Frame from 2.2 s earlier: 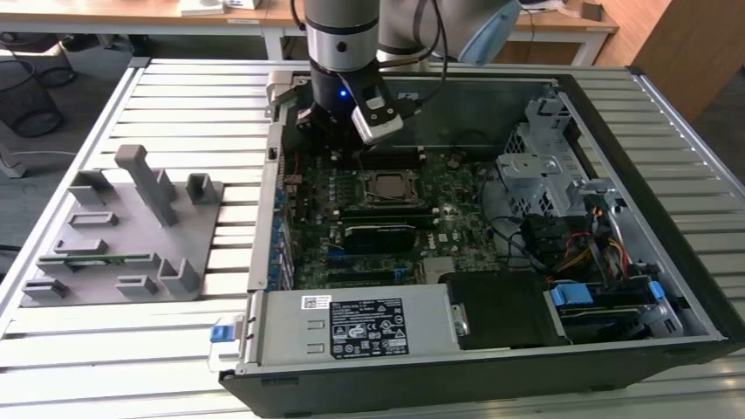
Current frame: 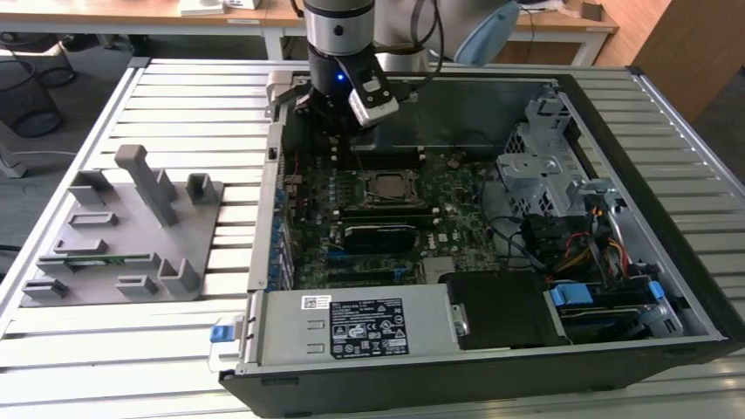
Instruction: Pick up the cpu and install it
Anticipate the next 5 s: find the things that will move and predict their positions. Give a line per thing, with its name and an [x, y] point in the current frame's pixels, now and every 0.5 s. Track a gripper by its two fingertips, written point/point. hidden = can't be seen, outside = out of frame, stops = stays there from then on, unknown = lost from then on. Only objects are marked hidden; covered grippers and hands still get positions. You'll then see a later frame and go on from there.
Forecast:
metal CPU socket lever: [354, 159] [355, 159] [356, 159] [357, 158] [361, 157] [365, 157] [374, 161] [383, 164] stops
gripper: [346, 160]/[345, 160] [346, 156]/[345, 156] [346, 155]/[345, 155] [348, 154]/[348, 154] [356, 154]/[355, 154] [360, 154]/[360, 154] stops

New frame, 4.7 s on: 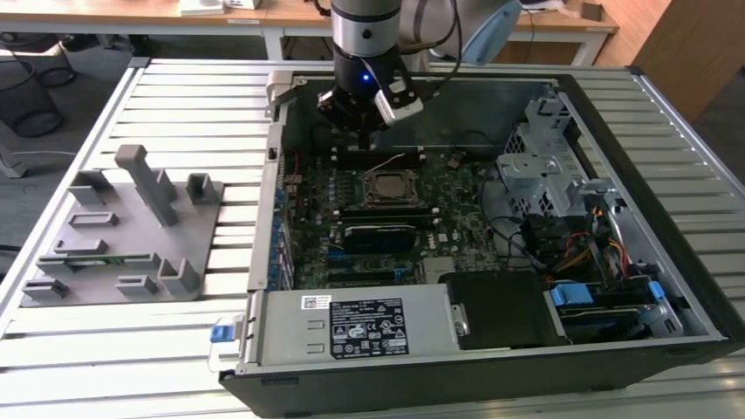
gripper: [364, 152]/[364, 152] [365, 154]/[365, 154] [367, 155]/[367, 155] [370, 157]/[370, 157] [371, 159]/[370, 159] [373, 161]/[372, 161] [374, 165]/[374, 165] [377, 166]/[376, 166] [379, 166]/[379, 166] stops

